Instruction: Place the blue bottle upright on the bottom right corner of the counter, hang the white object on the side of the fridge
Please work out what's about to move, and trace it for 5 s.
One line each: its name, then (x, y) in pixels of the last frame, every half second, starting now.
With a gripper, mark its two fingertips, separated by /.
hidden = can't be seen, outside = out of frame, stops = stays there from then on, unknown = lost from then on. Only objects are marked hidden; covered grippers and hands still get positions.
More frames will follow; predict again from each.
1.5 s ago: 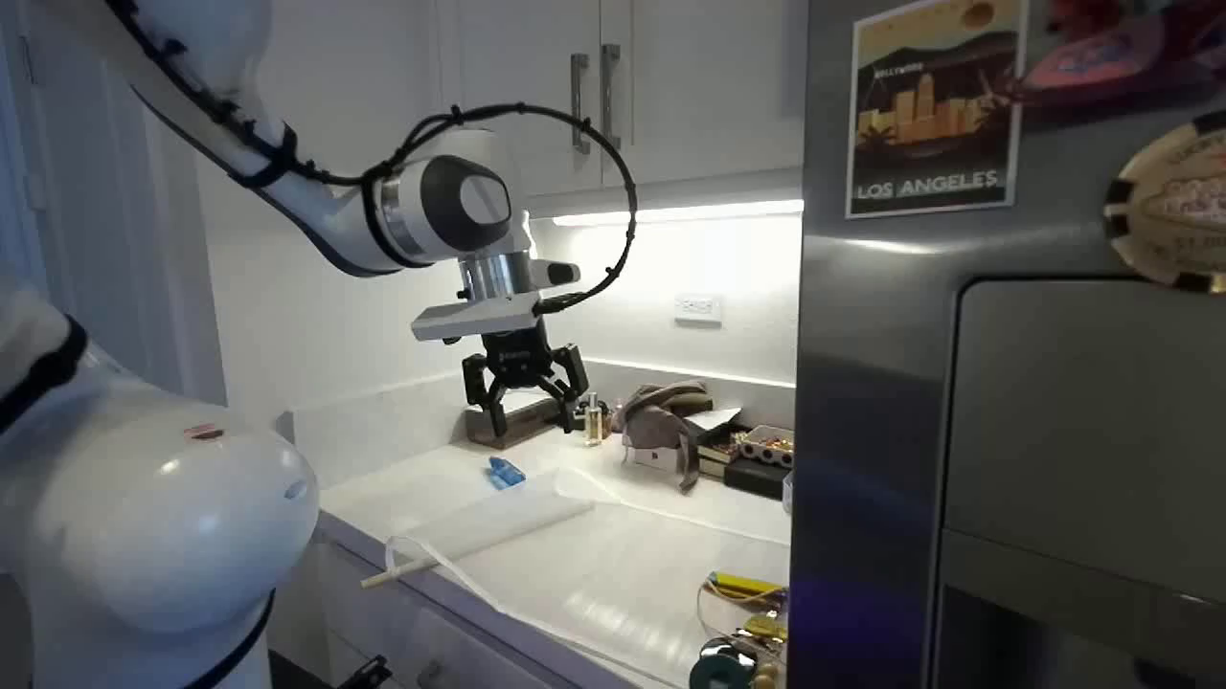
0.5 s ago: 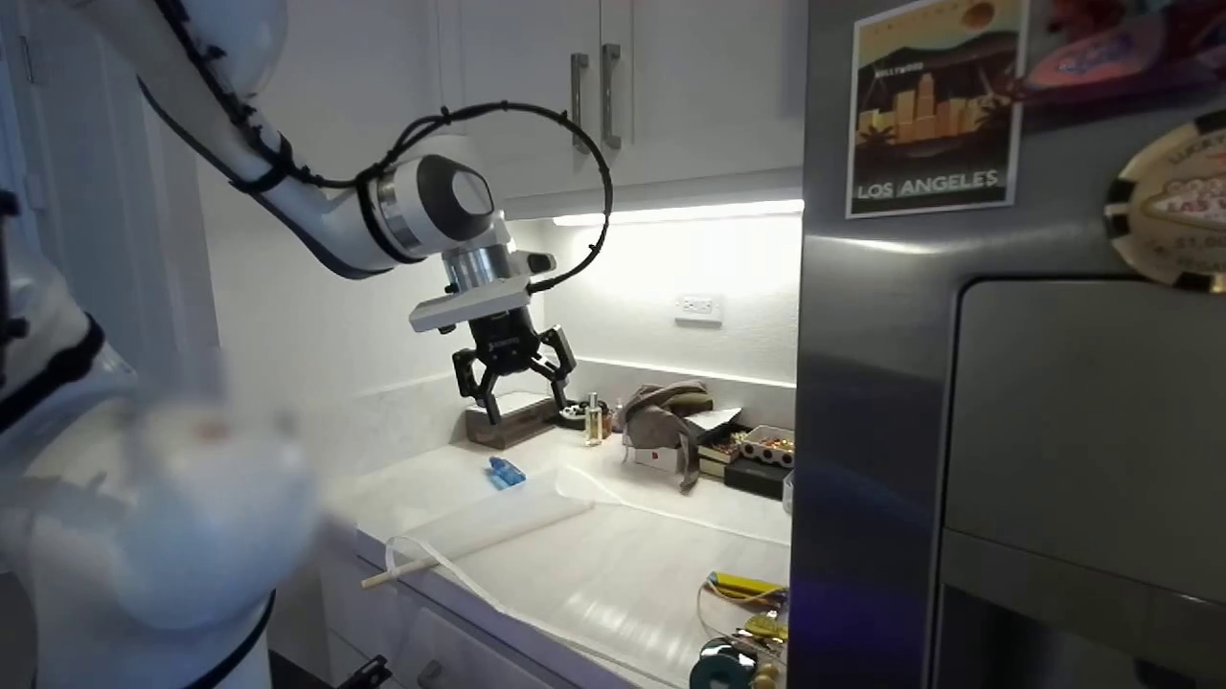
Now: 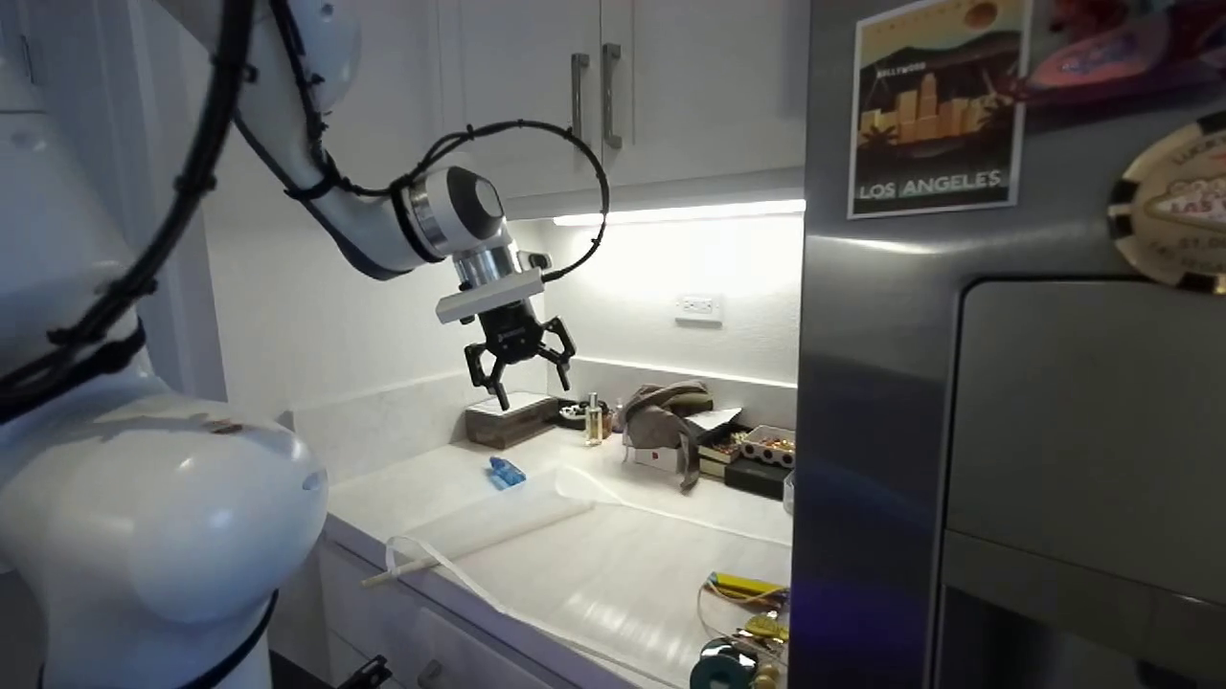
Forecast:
gripper: (565, 389)/(509, 407) (564, 397)/(513, 414) (558, 416)/(512, 431) (558, 433)/(516, 447) (544, 445)/(503, 456) (530, 454)/(488, 464) (521, 468)/(480, 477) (513, 470)/(475, 479) (507, 471)/(491, 475) (511, 467)/(496, 471) (504, 444)/(489, 448)

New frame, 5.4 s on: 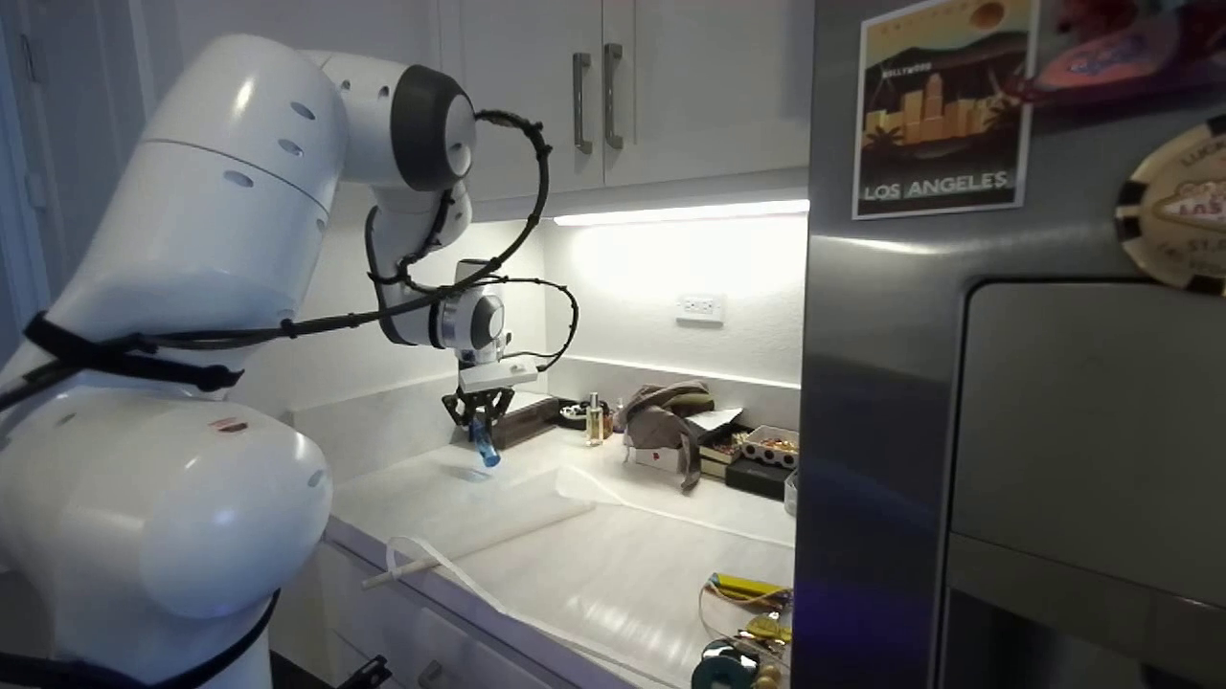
blue bottle: (483, 442) (457, 429) (453, 424) (453, 420) (454, 416) (452, 416) (450, 417) (449, 420) (450, 426) stops
gripper: (488, 434)/(473, 438) (466, 421)/(450, 425) (455, 393)/(439, 395) (474, 396)/(458, 398) (463, 401)/(448, 402) (446, 404)/(431, 407) (449, 406)/(434, 408) (456, 409)/(442, 410) (456, 415)/(442, 416) (457, 418)/(443, 419) (466, 418)/(439, 419)

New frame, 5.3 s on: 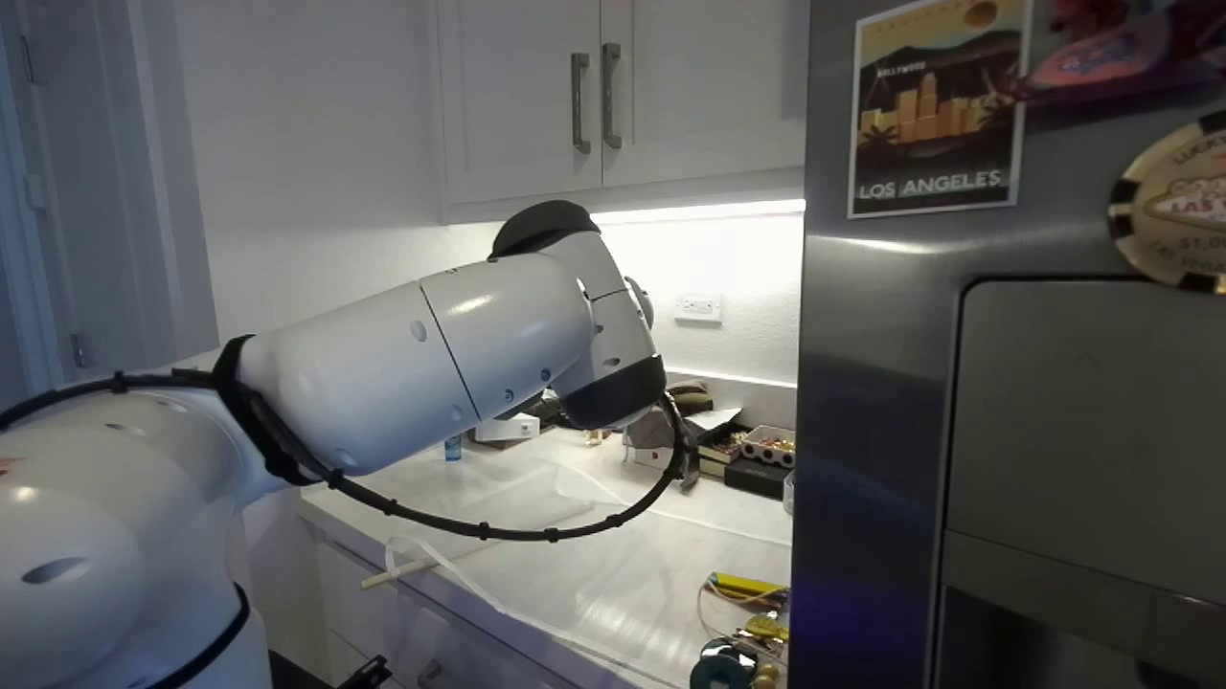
blue bottle: (452, 434) (452, 434) (452, 434) (452, 434) (452, 434) (452, 434) (454, 436) (472, 441) (494, 448) stops
gripper: (471, 417)/(436, 419) (468, 415)/(432, 417) (464, 407)/(428, 414) (463, 397)/(427, 409) (466, 389)/(430, 404) (468, 380)/(432, 398) (485, 376)/(450, 396) (508, 378)/(473, 398) (514, 388)/(479, 408) (543, 392)/(508, 413) (536, 354)/(498, 376)

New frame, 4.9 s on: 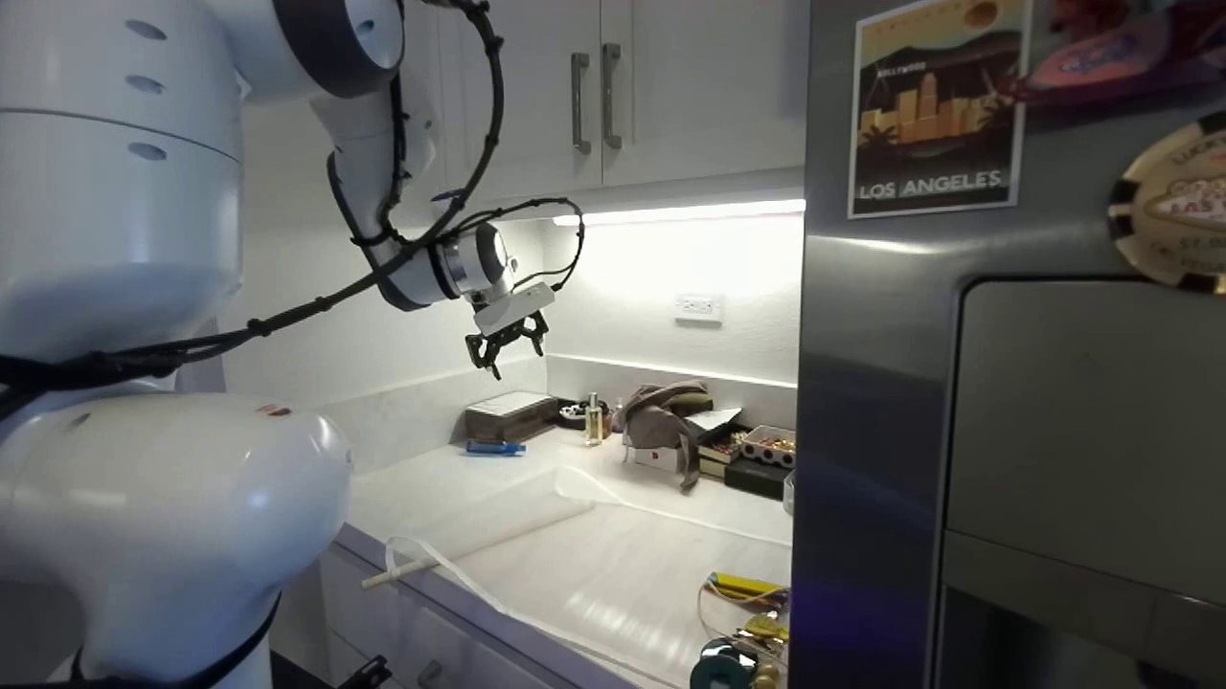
gripper: (538, 354)/(500, 376) (519, 365)/(476, 384) (522, 362)/(477, 379) (499, 380)/(462, 394) (499, 399)/(472, 415) (497, 411)/(477, 424) (492, 427)/(474, 437) (493, 431)/(475, 440) (493, 435)/(474, 443) (490, 437)/(472, 446) (486, 443)/(476, 449)

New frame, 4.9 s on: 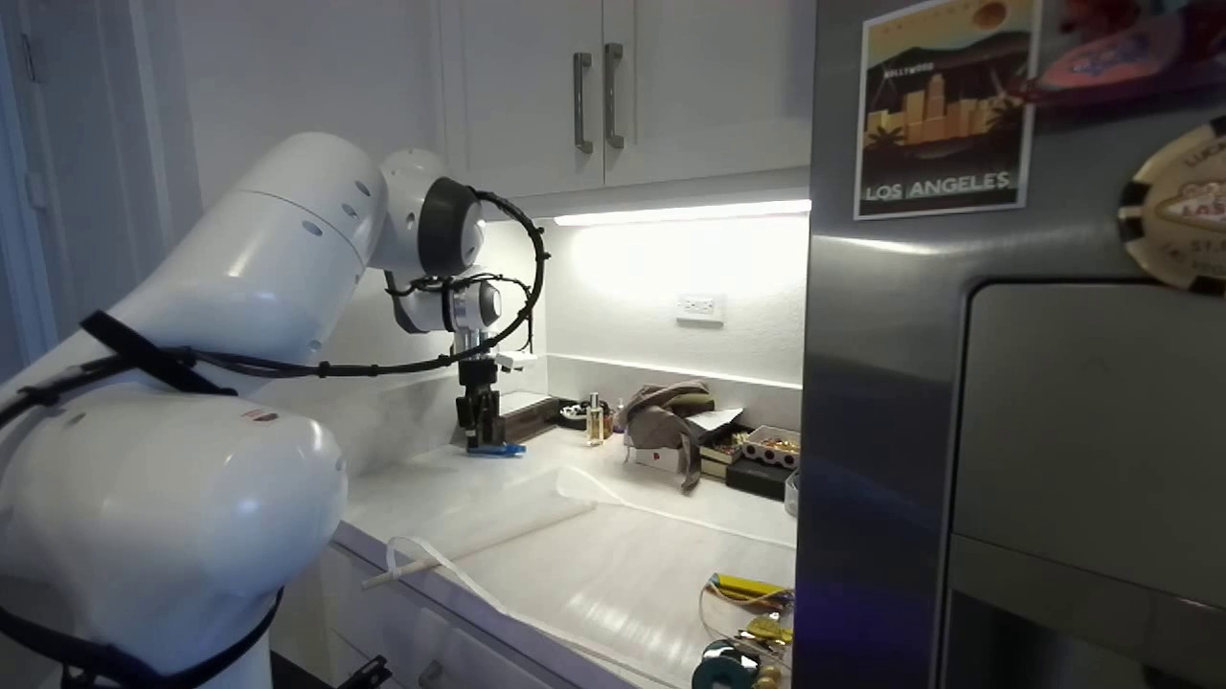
gripper: (488, 440)/(475, 447) (486, 449)/(471, 456) (481, 454)/(476, 457) (477, 451)/(475, 452) (479, 435)/(465, 441) (481, 407)/(459, 426) (522, 416)/(497, 443) (522, 429)/(494, 456) (530, 428)/(501, 453) stops

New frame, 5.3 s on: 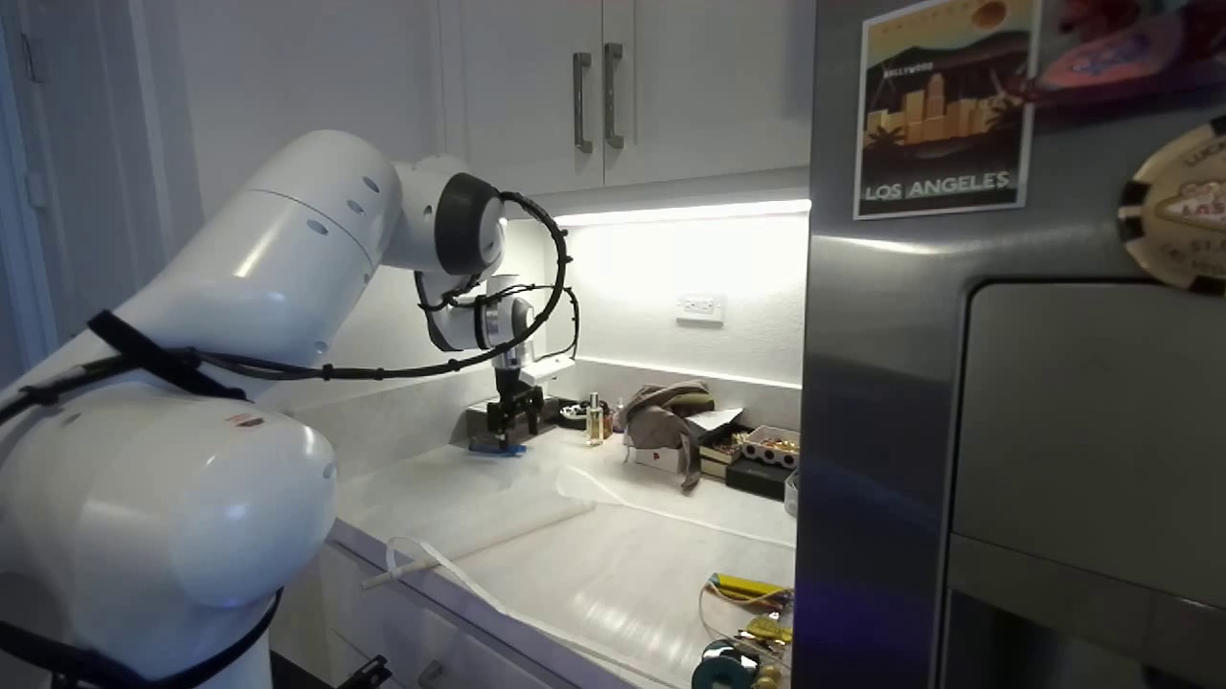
blue bottle: (494, 448) (494, 447) (494, 446) (492, 444) (484, 437) (475, 435) (464, 441) (449, 444) (457, 442) (474, 445) (492, 448)
gripper: (533, 433)/(507, 448) (528, 441)/(502, 451) (528, 449)/(507, 457) (521, 452)/(513, 455) (513, 447)/(506, 450) (503, 435)/(495, 437) (498, 440)/(489, 442) (484, 431)/(472, 433) (482, 421)/(469, 425) (495, 418)/(482, 422) (512, 420)/(499, 424)

